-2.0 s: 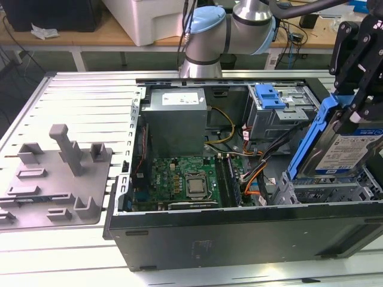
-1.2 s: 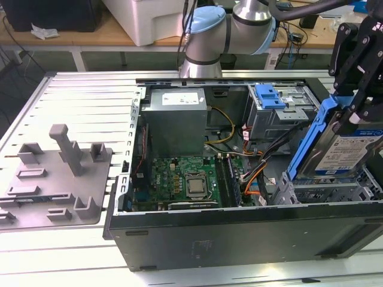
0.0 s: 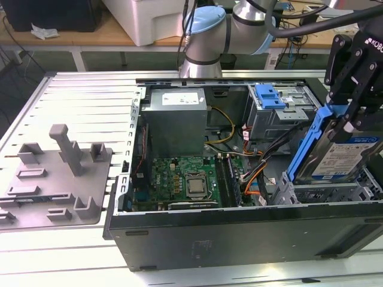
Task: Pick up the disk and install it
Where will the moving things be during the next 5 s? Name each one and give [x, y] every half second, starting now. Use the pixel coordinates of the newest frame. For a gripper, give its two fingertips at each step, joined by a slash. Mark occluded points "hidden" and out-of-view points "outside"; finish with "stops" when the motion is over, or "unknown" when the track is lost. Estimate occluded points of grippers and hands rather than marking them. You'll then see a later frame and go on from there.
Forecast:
hard disk in blue caddy: [338, 148] [337, 148] [337, 148] [338, 147] [339, 146] [340, 144] [341, 142] [342, 141] [343, 139] stops
gripper: [328, 122]/[337, 137] [327, 123]/[336, 138] [327, 124]/[336, 139] [327, 123]/[336, 138] [328, 121]/[338, 136] [329, 119]/[338, 134] [331, 116]/[340, 131] [331, 115]/[341, 129] [332, 114]/[341, 129] [332, 111]/[342, 125] [332, 111]/[342, 125]

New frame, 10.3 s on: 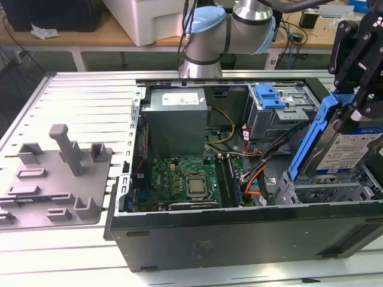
hard disk in blue caddy: [344, 139] [344, 139] [343, 140] [343, 140] [342, 141] [342, 142] [341, 143] [340, 144] [339, 145] stops
gripper: [333, 113]/[343, 127] [332, 113]/[343, 128] [332, 114]/[343, 128] [332, 115]/[342, 129] [331, 115]/[342, 130] [331, 116]/[341, 131] [330, 117]/[340, 132] [330, 119]/[339, 133] [329, 120]/[339, 134] [328, 121]/[338, 136] [327, 122]/[337, 137]

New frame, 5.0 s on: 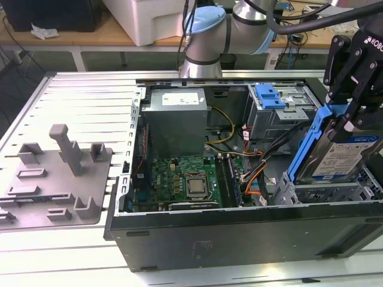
hard disk in blue caddy: [337, 148] [337, 149] [336, 150] [335, 151] [334, 152] [333, 153] [333, 154] [331, 156] [330, 157] stops
gripper: [327, 122]/[337, 137] [326, 124]/[336, 138] [326, 125]/[335, 139] [325, 126]/[334, 140] [324, 127]/[334, 142] [324, 128]/[333, 143] [323, 129]/[332, 144] [322, 131]/[331, 146] [321, 132]/[330, 147] stops

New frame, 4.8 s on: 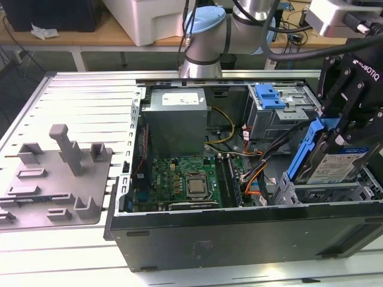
hard disk in blue caddy: [329, 158] [328, 160] [328, 161] [327, 162] [321, 172] [313, 185] [306, 198] stops

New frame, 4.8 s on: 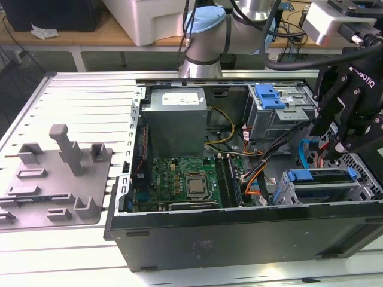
gripper: [317, 134]/[330, 156] [313, 127]/[325, 147] [309, 122]/[320, 142] [309, 120]/[319, 138] [318, 116]/[328, 133] [328, 122]/[340, 137] [337, 131]/[344, 137] [335, 128]/[341, 134] [331, 124]/[336, 130] [333, 126]/[338, 132] [334, 129]/[339, 134]

